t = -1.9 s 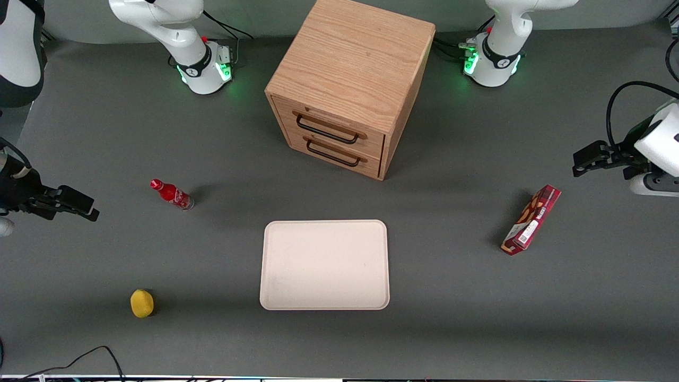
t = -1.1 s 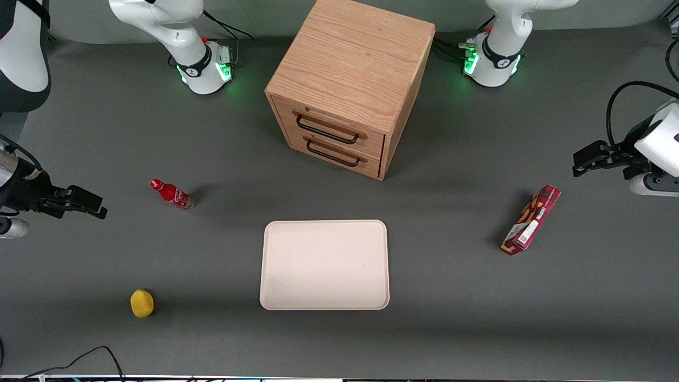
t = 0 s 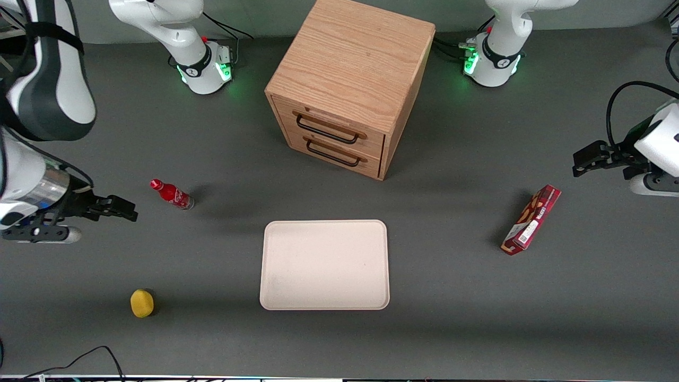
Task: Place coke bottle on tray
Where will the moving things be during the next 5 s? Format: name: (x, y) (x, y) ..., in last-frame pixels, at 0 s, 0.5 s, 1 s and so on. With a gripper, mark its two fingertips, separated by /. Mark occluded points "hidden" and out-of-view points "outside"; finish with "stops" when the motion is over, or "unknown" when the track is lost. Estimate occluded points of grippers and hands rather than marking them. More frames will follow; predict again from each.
red coke bottle: (173, 195) (173, 195) (173, 195) (173, 195) (174, 196) (180, 199) (199, 213) (238, 243) (265, 267) (271, 278) (273, 283)
gripper: (100, 217)/(135, 218) (131, 200)/(162, 198) (144, 195)/(172, 193) (145, 188)/(169, 186) (150, 189)/(166, 187) (160, 191)/(169, 190) (175, 212)/(185, 211) (226, 246)/(237, 245) (258, 256)/(269, 255) (255, 277)/(266, 277) (261, 274)/(272, 274)

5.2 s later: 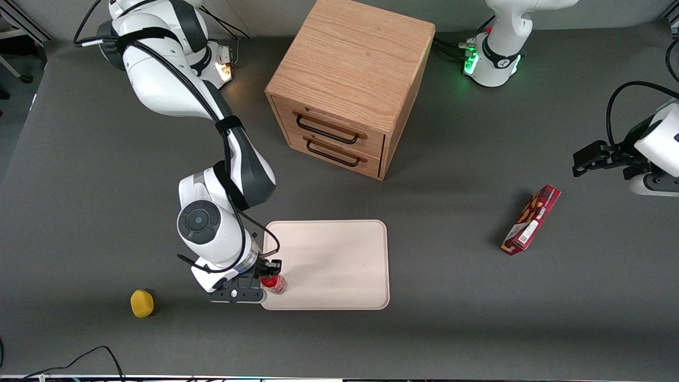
gripper: (259, 275)/(270, 276) (249, 275)/(277, 276) (209, 263)/(246, 263) (145, 237)/(183, 240) (82, 207)/(120, 209) (72, 202)/(112, 203) (51, 198)/(93, 196) (46, 190)/(89, 188) stops

